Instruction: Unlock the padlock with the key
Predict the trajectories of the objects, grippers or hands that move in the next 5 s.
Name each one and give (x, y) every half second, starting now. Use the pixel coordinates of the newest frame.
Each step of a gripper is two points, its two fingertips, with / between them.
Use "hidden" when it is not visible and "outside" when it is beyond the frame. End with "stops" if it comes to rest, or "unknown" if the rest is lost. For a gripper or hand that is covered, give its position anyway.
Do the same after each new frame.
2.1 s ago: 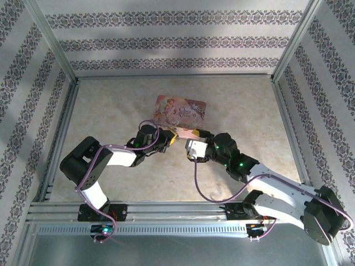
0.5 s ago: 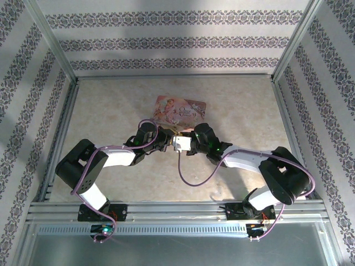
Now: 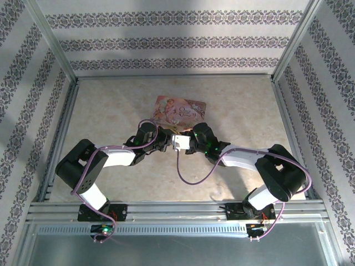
small blue padlock: (174, 132) (174, 132) (174, 132) (174, 131) (173, 131) (172, 132) (172, 133) (168, 134) (165, 133) (163, 132) hidden
small silver keys on a ring: hidden hidden hidden hidden (176, 138) (176, 139) (175, 140) (170, 141) (166, 140) (164, 139) hidden
robot's left gripper: (175, 134)/(175, 134) (175, 134)/(175, 134) (174, 134)/(175, 133) (174, 133)/(174, 132) (174, 133)/(174, 132) (174, 133)/(174, 132) (173, 137)/(173, 137) (168, 138)/(168, 138) (163, 137)/(163, 137) stops
robot's right gripper: (178, 139)/(178, 136) (178, 137)/(178, 137) (178, 137)/(178, 137) (177, 136)/(177, 136) (176, 136)/(176, 136) (176, 136)/(176, 136) (178, 142)/(183, 135) (191, 119)/(198, 117) (183, 116)/(188, 118) (180, 120)/(187, 122) (180, 120)/(187, 121)

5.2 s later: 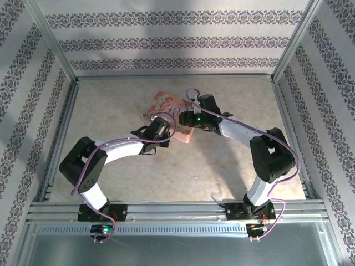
small blue padlock: hidden hidden hidden hidden hidden hidden (166, 133) (172, 134) (178, 135) stops
small silver keys on a ring: hidden hidden hidden hidden hidden hidden (163, 136) (169, 137) (176, 139) stops
robot's left gripper: (164, 137)/(164, 137) (165, 135)/(166, 136) (165, 142)/(169, 143) (162, 132)/(170, 134) (135, 113)/(148, 112) (144, 107)/(153, 104) (149, 112)/(155, 110) (149, 124)/(156, 121) (153, 131)/(161, 128) (149, 115)/(156, 114) (164, 113)/(169, 111)
robot's right gripper: (181, 119)/(187, 120) (182, 118)/(189, 119) (182, 118)/(189, 119) (184, 118)/(192, 119) (194, 114)/(206, 117) (193, 120)/(205, 127) (189, 115)/(199, 121) (186, 105)/(196, 110) (189, 101)/(199, 105) (199, 117)/(207, 120) (183, 132)/(190, 132)

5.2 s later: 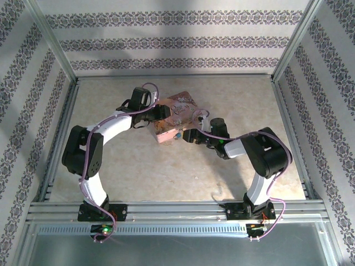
pink illustrated tin box: (175, 116) (175, 116) (175, 116) (175, 116) (175, 116) (174, 116) (173, 116) (172, 117) (169, 118) stops
small blue padlock: (179, 135) (179, 135) (179, 135) (177, 135) (176, 135) (177, 136) (179, 136) (180, 136) (182, 134) (185, 133) (189, 132)
small silver keys on a ring: (176, 139) (176, 138) (176, 138) (177, 138) (178, 137) (180, 137) (182, 138) (184, 138) (186, 137) (190, 135) (193, 134)
robot's left gripper: (165, 115)/(170, 113) (165, 118)/(170, 116) (165, 118)/(170, 116) (165, 118)/(170, 116) (165, 118)/(170, 116) (164, 117)/(169, 116) (163, 117)/(168, 116) (163, 120)/(168, 119) (163, 123)/(168, 121) (163, 123)/(170, 121) (155, 121)/(164, 119)
robot's right gripper: (182, 133)/(189, 133) (181, 132)/(187, 132) (179, 132)/(184, 132) (178, 132)/(182, 132) (178, 132)/(180, 132) (179, 132)/(180, 132) (180, 132)/(180, 132) (183, 132)/(183, 132) (184, 130)/(184, 130) (188, 126)/(188, 126) (194, 124)/(194, 124)

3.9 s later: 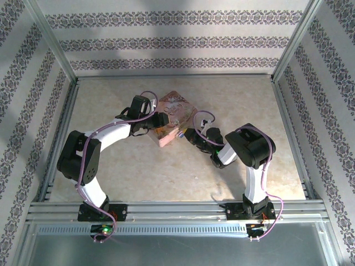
small blue padlock: (181, 135) (185, 134) (188, 133) (192, 134) (197, 142) (202, 151) (203, 160) (201, 168) (197, 172) (194, 173) (192, 174)
small silver keys on a ring: (185, 137) (189, 136) (192, 135) (196, 135) (198, 140) (200, 146) (201, 154) (198, 161) (194, 165) (191, 167) (189, 168)
robot's left gripper: (163, 122)/(168, 121) (163, 123)/(170, 121) (158, 123)/(166, 121) (142, 121)/(151, 119) (118, 123)/(131, 119) (108, 125)/(123, 120) (105, 125)/(121, 119) stops
robot's right gripper: (184, 130)/(184, 130) (187, 126)/(187, 126) (193, 124)/(193, 124) (195, 127)/(195, 127) (198, 129)/(198, 129) (202, 141)/(202, 141) (204, 154)/(204, 154) (201, 162)/(201, 162) (195, 166)/(195, 166) (191, 167)/(191, 167) (190, 168)/(190, 168)

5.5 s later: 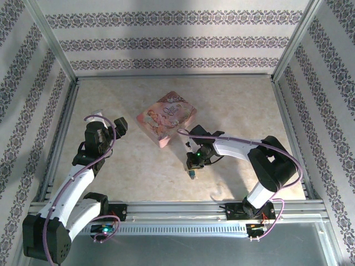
robot's left gripper: (105, 125)/(121, 119) (107, 126)/(124, 120) (110, 126)/(127, 121) (111, 126)/(127, 120) (108, 124)/(124, 118) (102, 124)/(119, 117) (92, 127)/(112, 120) (88, 129)/(108, 121) (88, 130)/(108, 123) (86, 132)/(106, 124) (85, 138)/(104, 131)
robot's right gripper: (189, 169)/(189, 169) (189, 169)/(191, 169) (190, 163)/(196, 162) (199, 146)/(208, 143) (210, 132)/(229, 129) (221, 124)/(241, 125) (230, 124)/(251, 125) (239, 129)/(258, 132) (236, 123)/(254, 125) (230, 119)/(249, 119) (229, 119)/(248, 120)

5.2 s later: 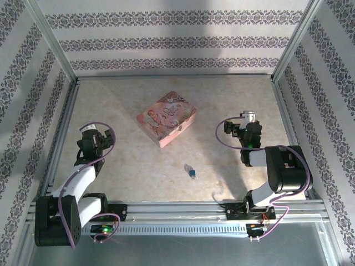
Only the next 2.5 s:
robot's left gripper: (87, 138)/(106, 132) (94, 131)/(113, 127) (100, 126)/(118, 124) (104, 131)/(121, 130) (103, 121)/(121, 120) (105, 123)/(123, 122)

